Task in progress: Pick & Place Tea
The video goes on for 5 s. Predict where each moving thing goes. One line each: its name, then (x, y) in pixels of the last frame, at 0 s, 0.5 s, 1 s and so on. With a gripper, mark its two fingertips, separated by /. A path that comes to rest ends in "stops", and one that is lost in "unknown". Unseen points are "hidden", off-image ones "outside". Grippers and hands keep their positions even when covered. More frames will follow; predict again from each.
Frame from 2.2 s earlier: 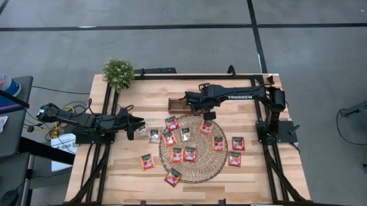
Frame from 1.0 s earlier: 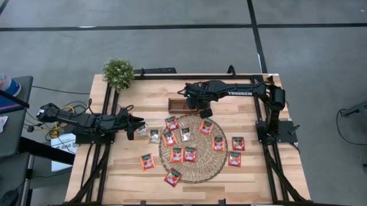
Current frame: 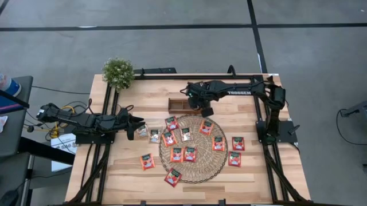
robot's left gripper: (144, 120)/(145, 123) (144, 120)/(145, 123) (144, 120)/(145, 123) (144, 120)/(145, 123) (144, 120)/(145, 123) (144, 120)/(145, 123) (145, 120)/(146, 124) (146, 126)/(147, 129) (149, 126)/(149, 130) (149, 128)/(150, 131) (143, 126)/(145, 129)
robot's right gripper: (199, 103)/(199, 101) (199, 102)/(198, 100) (199, 102)/(198, 100) (200, 105)/(200, 104) (198, 101)/(198, 101) (193, 105)/(193, 105) (195, 128)/(195, 128) (197, 144)/(197, 144) (208, 133)/(208, 133) (220, 122)/(220, 122) (223, 115)/(223, 115)

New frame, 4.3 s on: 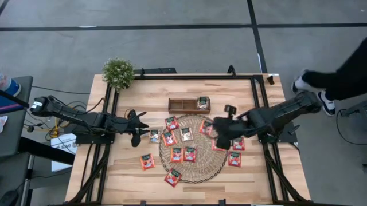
silver tea packet: (142, 130) (142, 130) (142, 130) (142, 130) hidden hidden hidden (177, 108) (181, 111) stops
robot's left gripper: (150, 127)/(151, 131) (145, 127)/(147, 130) (139, 126)/(141, 129) (138, 125)/(140, 128) (139, 126)/(141, 130) (142, 128)/(142, 128) (144, 119)/(144, 119) (175, 103)/(175, 103) (181, 105)/(181, 105) stops
robot's right gripper: (216, 126)/(216, 126) (222, 117)/(222, 117) (223, 117)/(223, 117) (223, 118)/(223, 118) (223, 119)/(223, 119) (223, 119)/(223, 119) (222, 119)/(222, 119) (208, 119)/(208, 119) (196, 111)/(196, 107) (186, 108)/(187, 102) (182, 108)/(183, 103)

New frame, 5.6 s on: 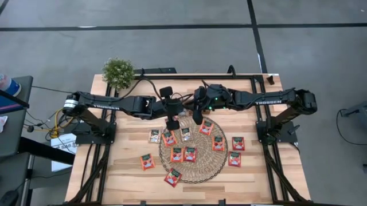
silver tea packet: (182, 112) (184, 113) (190, 103) (198, 97) (201, 97) (201, 98) stops
robot's left gripper: (182, 106)/(182, 106) (183, 108)/(183, 108) (172, 101)/(173, 106) (161, 104)/(163, 108) (155, 108)/(158, 112) (150, 108)/(152, 111) (147, 106)/(149, 110) (147, 108)/(149, 111) stops
robot's right gripper: (183, 107)/(183, 106) (184, 106)/(184, 106) (191, 99)/(191, 99) (200, 97)/(200, 97) (205, 96)/(205, 96) (202, 98)/(202, 98) stops

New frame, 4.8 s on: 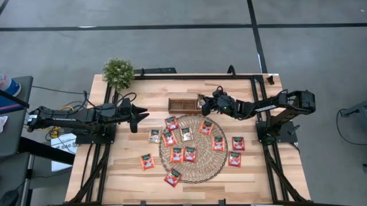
robot's right gripper: (203, 98)/(203, 98) (202, 100)/(204, 98) (202, 98)/(204, 97) (202, 100)/(202, 100) (203, 99)/(203, 99) (205, 97)/(205, 97) (205, 96)/(205, 96) (203, 97)/(206, 95) (201, 96)/(203, 94) (202, 92)/(203, 91) (198, 97)/(199, 95)

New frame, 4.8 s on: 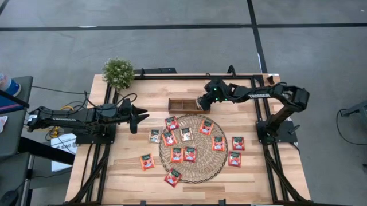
robot's right gripper: (201, 98)/(202, 96) (200, 97)/(201, 96) (201, 97)/(203, 96) (203, 98)/(204, 96) (206, 99)/(208, 95) (208, 100)/(210, 96) (211, 97)/(213, 93) (207, 97)/(209, 93) (207, 99)/(209, 94) (206, 101)/(208, 96) (205, 100)/(207, 96)

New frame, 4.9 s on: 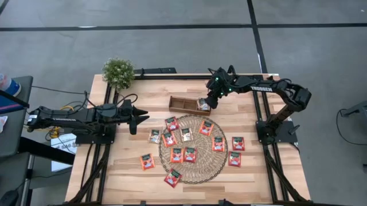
robot's right gripper: (205, 100)/(207, 96) (206, 100)/(207, 97) (206, 101)/(208, 98) (205, 101)/(206, 98) (205, 101)/(205, 101) (204, 98)/(204, 98) (206, 98)/(206, 98) (208, 94)/(208, 94) (207, 100)/(207, 100) (207, 104)/(207, 104) (206, 104)/(206, 104)

